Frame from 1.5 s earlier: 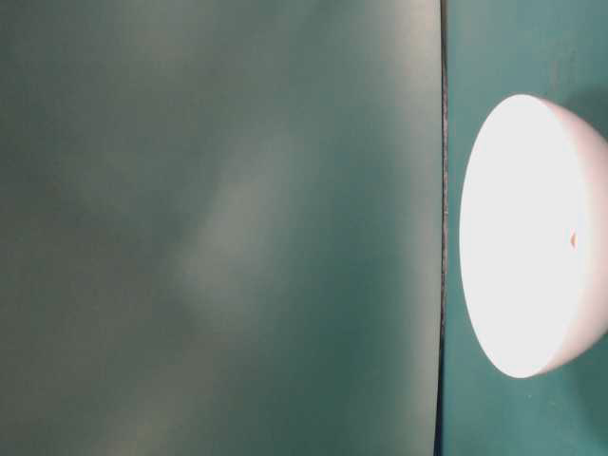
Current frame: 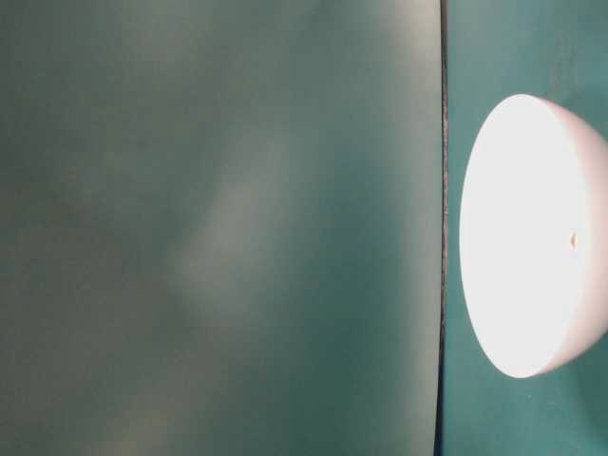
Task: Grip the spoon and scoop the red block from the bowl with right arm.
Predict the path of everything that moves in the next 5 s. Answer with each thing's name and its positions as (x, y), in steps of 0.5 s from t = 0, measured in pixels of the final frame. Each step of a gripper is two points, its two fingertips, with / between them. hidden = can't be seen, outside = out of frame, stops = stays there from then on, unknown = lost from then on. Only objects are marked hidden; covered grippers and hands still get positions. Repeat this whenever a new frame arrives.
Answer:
red plastic spoon: hidden hidden hidden hidden hidden (432, 78) (396, 121) (472, 140) (521, 142) (530, 197) (519, 246)
small red block: (580, 241) (580, 241) (580, 241) (580, 241) (580, 241) (580, 241) (580, 241) (580, 241) (580, 247) (567, 297) (554, 337)
white bowl: (540, 235) (540, 235) (540, 235) (540, 235) (540, 235) (540, 235) (540, 235) (540, 235) (540, 235) (539, 238) (536, 247)
black robot gripper: outside outside outside outside outside outside (322, 46)/(342, 36) (400, 82)/(409, 74) (455, 96)/(460, 89) (469, 147)/(473, 140) (461, 192)/(464, 185)

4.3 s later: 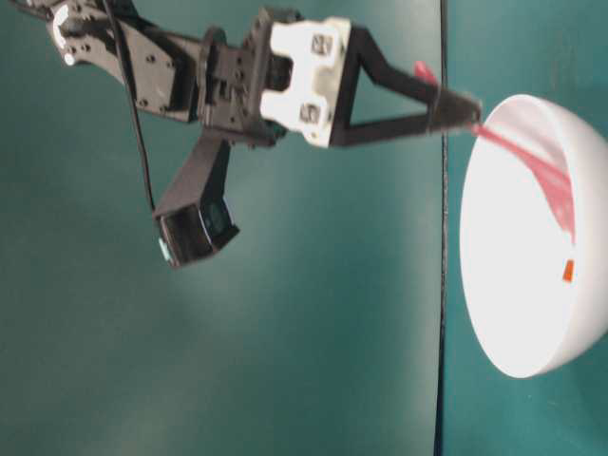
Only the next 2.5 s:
red plastic spoon: (538, 168) (517, 246) (522, 247) (490, 221) (456, 194) (276, 227)
small red block: (575, 272) (553, 340) (555, 333) (510, 290) (462, 245) (273, 284)
white bowl: (540, 235) (538, 244) (533, 250) (534, 245) (536, 239) (536, 238)
black robot gripper: (476, 121)/(480, 114) (458, 191)/(462, 184) (465, 194)/(469, 187) (444, 154)/(450, 147) (421, 113)/(430, 104) (239, 135)/(256, 127)

